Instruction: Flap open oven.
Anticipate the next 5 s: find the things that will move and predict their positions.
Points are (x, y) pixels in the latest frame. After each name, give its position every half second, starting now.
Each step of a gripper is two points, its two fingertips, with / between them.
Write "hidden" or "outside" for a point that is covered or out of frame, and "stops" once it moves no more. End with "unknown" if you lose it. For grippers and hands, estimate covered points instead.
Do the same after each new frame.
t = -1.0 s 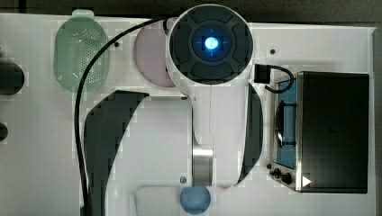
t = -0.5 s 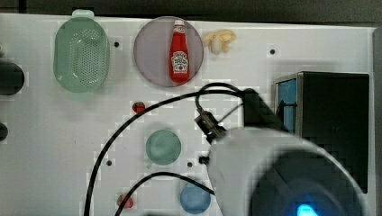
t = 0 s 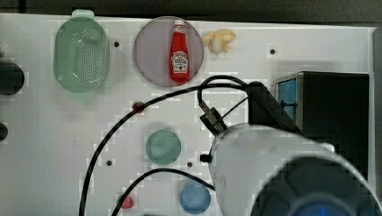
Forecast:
blue oven door with black handle: (286, 124) (286, 124) (286, 124) (286, 124) (286, 124) (286, 124) (286, 124) (285, 124) (261, 122) (252, 122) (252, 122)
gripper: (234, 150)/(220, 132) (243, 149)/(233, 139) (294, 149)/(283, 143) (318, 138)/(306, 136) (301, 131)/(291, 130) (298, 128)/(289, 128) (298, 130)/(287, 131) (279, 124)/(270, 125) (250, 123)/(242, 124) (232, 131)/(227, 132) (231, 128)/(226, 129)

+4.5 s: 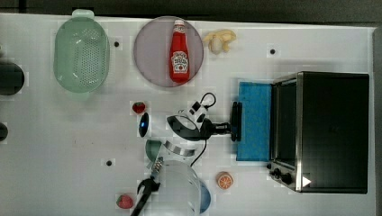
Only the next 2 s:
gripper: (233, 131)/(227, 132) (231, 128)/(226, 129) (227, 122)/(220, 121) (203, 93)/(195, 85) (225, 109)/(218, 97)

